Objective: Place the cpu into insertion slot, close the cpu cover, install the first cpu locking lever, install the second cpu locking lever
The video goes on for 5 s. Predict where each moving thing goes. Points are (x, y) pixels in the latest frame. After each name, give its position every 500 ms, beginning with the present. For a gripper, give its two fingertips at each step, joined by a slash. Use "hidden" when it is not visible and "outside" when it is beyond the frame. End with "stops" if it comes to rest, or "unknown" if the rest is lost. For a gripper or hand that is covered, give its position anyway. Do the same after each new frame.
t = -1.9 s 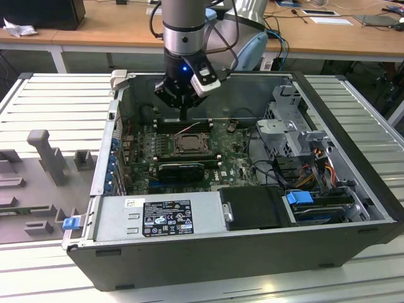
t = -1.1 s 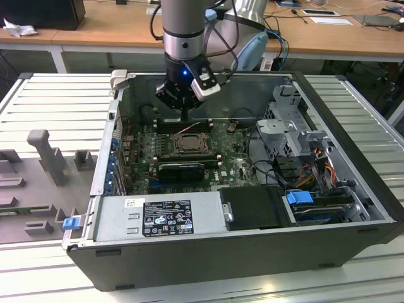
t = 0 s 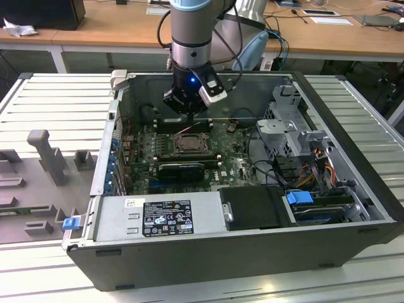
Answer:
gripper: (191, 125)/(191, 125) (193, 127)/(192, 127) (195, 129)/(195, 129) (196, 130)/(196, 130) (196, 131)/(196, 131) (196, 131)/(196, 131) (196, 132)/(196, 132) (196, 133)/(196, 133) (196, 133)/(196, 133) (196, 131)/(196, 131) (197, 128)/(197, 128)

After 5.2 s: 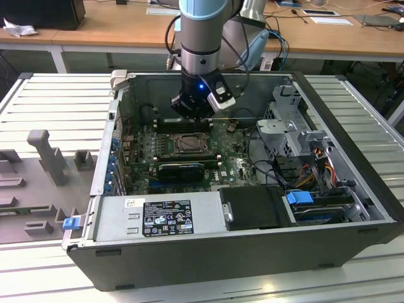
gripper: (197, 129)/(197, 129) (197, 130)/(197, 130) (197, 131)/(197, 131) (197, 131)/(197, 131) (197, 131)/(197, 131) (198, 132)/(197, 132) (198, 128)/(198, 128) (198, 126)/(198, 126) (199, 129)/(198, 129) (199, 133)/(199, 133) (200, 138)/(199, 138)

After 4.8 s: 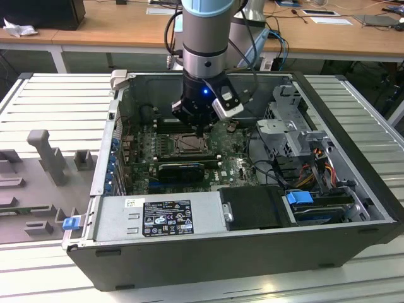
second metal CPU locking lever: (191, 146) (191, 146) (191, 147) (191, 147) (190, 149) (190, 151) (189, 152) stops
gripper: (200, 136)/(199, 136) (200, 141)/(200, 141) (200, 145)/(199, 145) (197, 147)/(196, 147) (188, 147)/(188, 147) (186, 150)/(185, 150) (181, 154)/(181, 154) (179, 154)/(179, 154) (175, 155)/(175, 155) stops

